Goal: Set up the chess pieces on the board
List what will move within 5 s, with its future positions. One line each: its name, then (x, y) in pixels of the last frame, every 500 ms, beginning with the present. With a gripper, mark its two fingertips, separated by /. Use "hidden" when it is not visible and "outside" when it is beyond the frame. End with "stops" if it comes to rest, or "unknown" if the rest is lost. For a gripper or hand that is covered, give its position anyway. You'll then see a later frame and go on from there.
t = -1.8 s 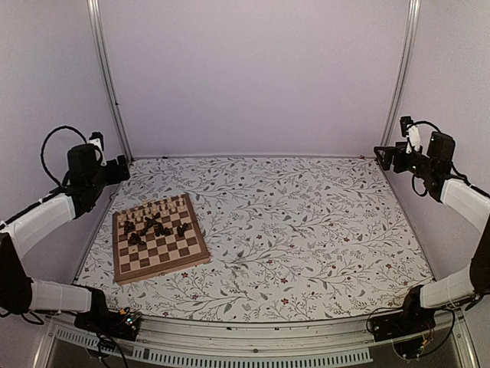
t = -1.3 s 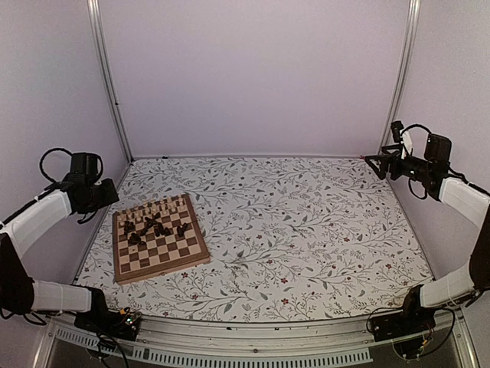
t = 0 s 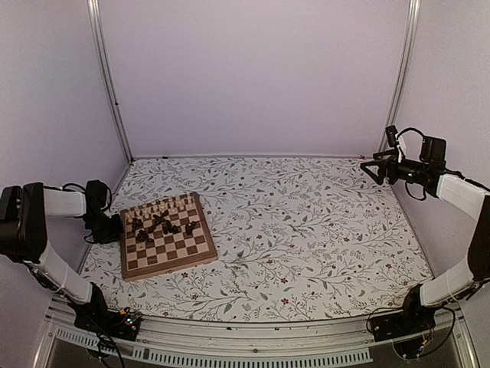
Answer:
wooden chessboard: (166, 235) (193, 228) (193, 228) (193, 228) (193, 228) (199, 228) (226, 232) (236, 234) stops
dark chess piece: (191, 228) (218, 222) (218, 222) (218, 222) (218, 222) (226, 223) (253, 226) (263, 226) stops
dark chess piece: (165, 214) (193, 207) (193, 207) (193, 207) (193, 207) (200, 207) (224, 210) (233, 211) stops
dark chess piece: (169, 226) (197, 220) (198, 220) (198, 220) (198, 220) (204, 220) (231, 223) (241, 224) stops
dark chess pawn: (175, 229) (203, 222) (204, 222) (204, 222) (204, 222) (210, 223) (237, 226) (247, 227) stops
dark chess pawn: (165, 230) (193, 222) (193, 222) (193, 222) (193, 222) (199, 223) (226, 226) (236, 228) stops
robot's left gripper: (118, 239)/(121, 238) (152, 216)/(155, 215) (174, 213)/(177, 213) (144, 194)/(153, 192) (139, 218)/(145, 215) (152, 215)/(157, 213) (181, 222)/(185, 220) (178, 169)/(185, 168) (227, 162)/(234, 164) (258, 200)/(266, 204) (269, 216)/(278, 220)
robot's right gripper: (362, 165)/(374, 156) (361, 167)/(372, 158) (360, 170)/(369, 162) (359, 170)/(368, 163) (359, 170)/(368, 163) (358, 173)/(366, 166) (358, 174)/(365, 168) (332, 179)/(337, 170) (289, 200)/(291, 195) (312, 213)/(316, 205) (318, 199)/(323, 190)

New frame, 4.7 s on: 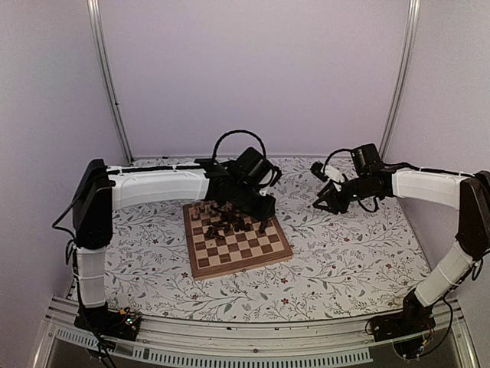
dark chess piece: (263, 226) (263, 226) (263, 226) (263, 226) (263, 226) (262, 226) (261, 221) (265, 213) (270, 216) (273, 215) (275, 223)
robot's left gripper: (265, 210)/(273, 214) (262, 219)/(272, 224) (258, 221)/(267, 225) (258, 226)/(265, 229) (256, 224)/(264, 228) (258, 225)/(262, 226) (250, 220)/(253, 221) (256, 215)/(259, 216) (264, 216)/(266, 217) (264, 215)/(266, 216) (226, 190)/(228, 190)
robot's right gripper: (315, 205)/(320, 196) (317, 198)/(323, 190) (317, 198)/(323, 190) (317, 198)/(323, 190) (317, 198)/(323, 190) (317, 199)/(322, 190) (304, 186)/(307, 180) (277, 209)/(278, 207) (275, 212)/(276, 211) (276, 212)/(276, 211) (282, 206)/(283, 203)

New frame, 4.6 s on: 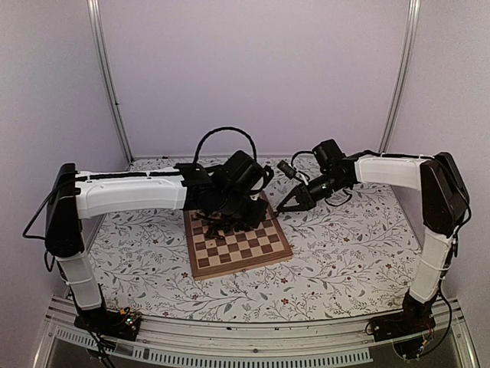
dark chess piece: (274, 215) (275, 225) (276, 237) (277, 242) stops
dark chess piece: hidden (233, 211) (233, 211) (233, 211) (233, 211) (233, 211) (233, 212) (260, 245) (264, 246) stops
robot's left gripper: (259, 212)/(261, 214) (218, 183)/(220, 183) (207, 181)/(209, 181) (205, 175)/(208, 175) (206, 175)/(208, 176) (208, 178)/(210, 179) (250, 206)/(251, 208) (260, 242)/(261, 244) (266, 244)/(268, 246) stops
robot's right gripper: (279, 210)/(280, 209) (278, 216)/(279, 213) (276, 237)/(276, 234) (276, 243)/(276, 240) (275, 247)/(275, 241) (275, 241)/(275, 226) (328, 204)/(333, 195) (325, 208)/(331, 198) (325, 212)/(331, 202) stops

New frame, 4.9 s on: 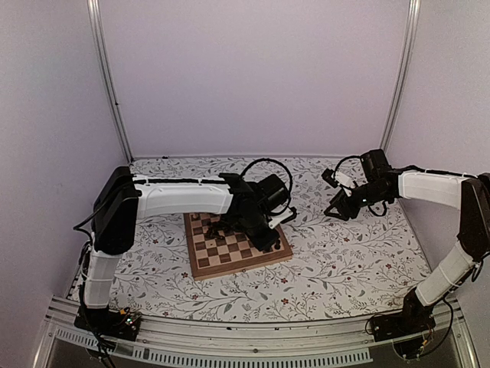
dark chess piece: hidden hidden hidden (241, 224) (241, 224) (240, 223) (242, 222) (249, 229) (253, 241) (254, 248) (255, 248)
robot's left gripper: (267, 244)/(269, 246) (264, 240)/(271, 248) (251, 197)/(259, 205) (240, 206)/(248, 213) (237, 213)/(244, 220) (240, 221)/(242, 223) (240, 208)/(242, 210) (253, 229)/(255, 232) (253, 241)/(255, 243) (254, 246)/(256, 248) (255, 246)/(257, 249)

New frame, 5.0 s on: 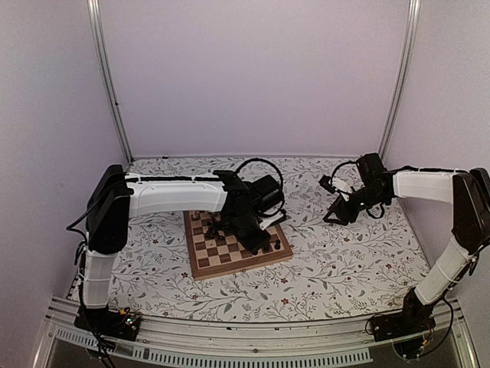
dark chess pawn: hidden hidden hidden (247, 227) (249, 227) (255, 227) (271, 233) (273, 238) stops
robot's left gripper: (255, 246)/(257, 249) (254, 244)/(260, 250) (251, 214)/(259, 222) (241, 218)/(250, 225) (246, 221)/(250, 224) (256, 223)/(259, 225) (275, 232)/(277, 233) (274, 232)/(276, 234) (270, 231)/(277, 237) (246, 191)/(255, 199) (229, 216)/(235, 221)

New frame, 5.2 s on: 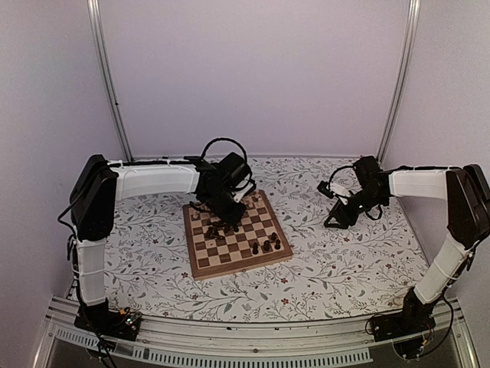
dark chess pawn: (236, 228) (236, 228) (236, 228) (236, 229) (242, 227) (251, 225) (256, 226) (261, 227) (257, 231) (256, 235) (260, 238)
robot's left gripper: (231, 217)/(238, 221) (234, 220)/(239, 224) (236, 223)/(239, 226) (236, 227)/(239, 229) (243, 218)/(244, 219) (257, 220)/(258, 222) (265, 227)/(266, 230) (259, 221)/(260, 223) (254, 227)/(256, 228) (257, 230)/(258, 232) (260, 235)/(262, 237)
robot's right gripper: (325, 225)/(331, 215) (325, 226)/(331, 216) (325, 226)/(331, 216) (325, 227)/(331, 217) (323, 228)/(328, 218) (296, 188)/(296, 184) (273, 207)/(270, 210) (282, 206)/(281, 208) (310, 213)/(312, 206) (310, 210)/(313, 202) (311, 209)/(313, 201)

